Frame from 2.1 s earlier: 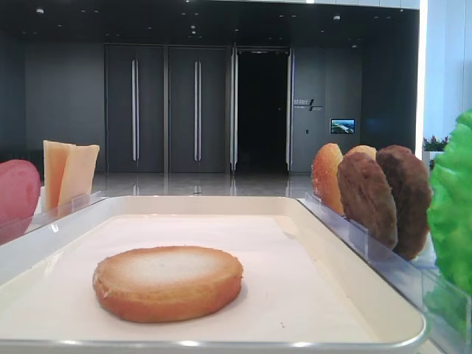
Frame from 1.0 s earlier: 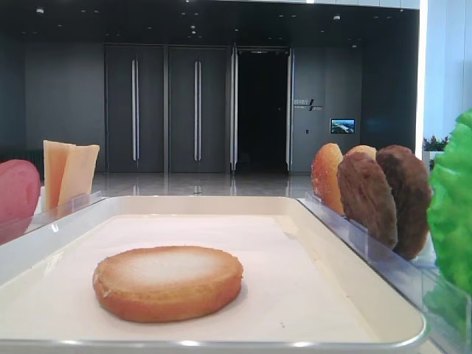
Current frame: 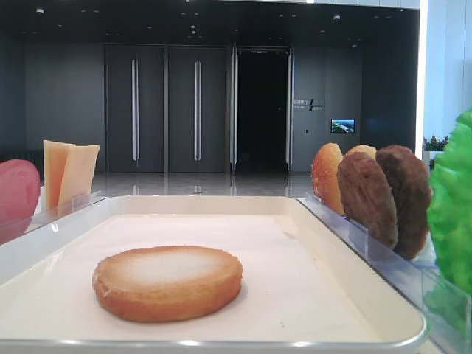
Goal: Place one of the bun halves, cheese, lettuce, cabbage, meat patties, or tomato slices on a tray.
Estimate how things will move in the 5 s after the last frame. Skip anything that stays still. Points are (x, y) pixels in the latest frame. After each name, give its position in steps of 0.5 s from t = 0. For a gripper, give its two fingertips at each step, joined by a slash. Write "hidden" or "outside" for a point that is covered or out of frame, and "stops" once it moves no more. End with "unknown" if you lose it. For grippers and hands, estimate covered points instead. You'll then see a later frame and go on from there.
green lettuce leaf: (468, 210) (468, 210) (468, 210) (468, 210) (468, 210) (468, 210) (468, 210) (467, 208) (467, 203) (463, 175) (412, 61)

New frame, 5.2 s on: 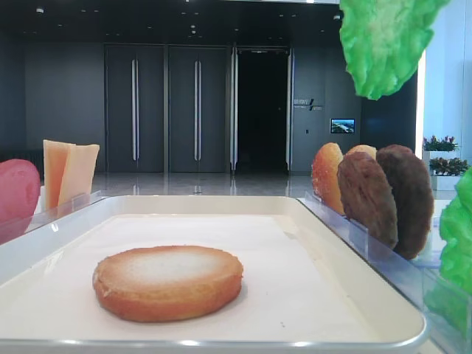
green lettuce leaf: (391, 15) (378, 17) (413, 4) hidden hidden (99, 35) (79, 91) (64, 161) (81, 185) (101, 184) (101, 186)
robot's right gripper: outside outside outside outside outside outside outside (115, 77)/(123, 86) (118, 107)/(125, 115) (145, 105)/(152, 113) (146, 106)/(152, 114)

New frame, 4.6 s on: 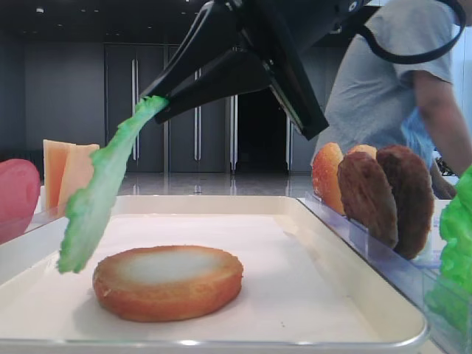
green lettuce leaf: (103, 184) (100, 187) (105, 205) (114, 208) (125, 219) (131, 224) (143, 219) (155, 217) (163, 226) (169, 235) (173, 249)
robot's right gripper: (146, 106)/(152, 114) (146, 106)/(152, 114) (147, 128)/(154, 136) (159, 129)/(166, 136) (164, 136)/(171, 144) (172, 149)/(179, 155) (183, 146)/(189, 153) (196, 146)/(202, 153) (202, 154)/(213, 165) (184, 135)/(225, 178) (183, 136)/(242, 196)

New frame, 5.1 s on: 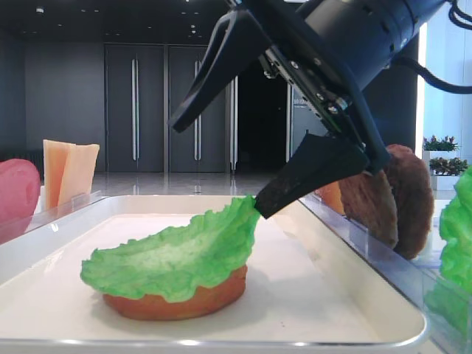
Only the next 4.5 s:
green lettuce leaf: (175, 254) (171, 266) stops
robot's right gripper: (186, 141)/(248, 202) (177, 110)/(243, 172) (230, 92)/(298, 146) outside/(432, 10) outside outside outside outside outside outside

